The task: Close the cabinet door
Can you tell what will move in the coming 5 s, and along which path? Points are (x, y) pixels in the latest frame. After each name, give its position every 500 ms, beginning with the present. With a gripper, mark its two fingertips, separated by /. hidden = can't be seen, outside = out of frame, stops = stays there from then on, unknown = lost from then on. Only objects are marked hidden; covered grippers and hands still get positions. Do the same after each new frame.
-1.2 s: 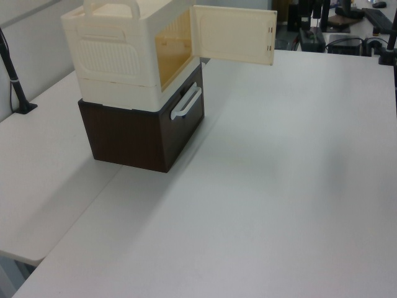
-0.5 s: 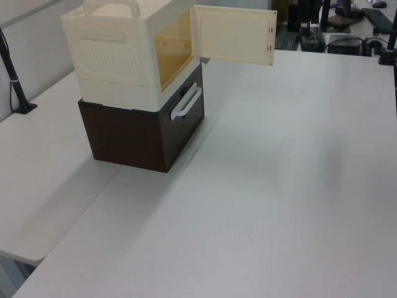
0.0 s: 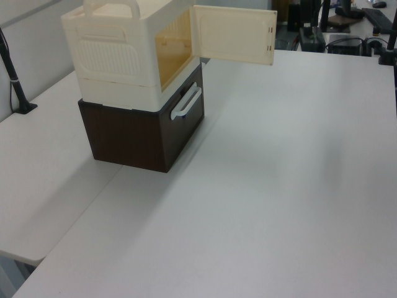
cream cabinet door with orange handle: (234, 35) (234, 35) (231, 37) (223, 42) (216, 45) (205, 47) (192, 49) (182, 49) (176, 47) stops
gripper: (314, 26)/(308, 35) (304, 29)/(303, 31) (274, 32)/(274, 34) (261, 38)/(261, 38) (245, 51)/(245, 51) (218, 53)/(218, 53) (197, 57)/(197, 57) (183, 55)/(183, 55) (173, 53)/(173, 53) (171, 52)/(171, 52) (188, 65)/(188, 66)

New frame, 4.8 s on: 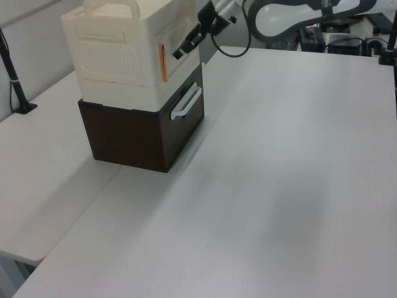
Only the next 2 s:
gripper: (176, 57)/(175, 57) (226, 56)/(226, 57) (273, 39)/(265, 45) (293, 33)/(280, 43) (300, 26)/(285, 35)

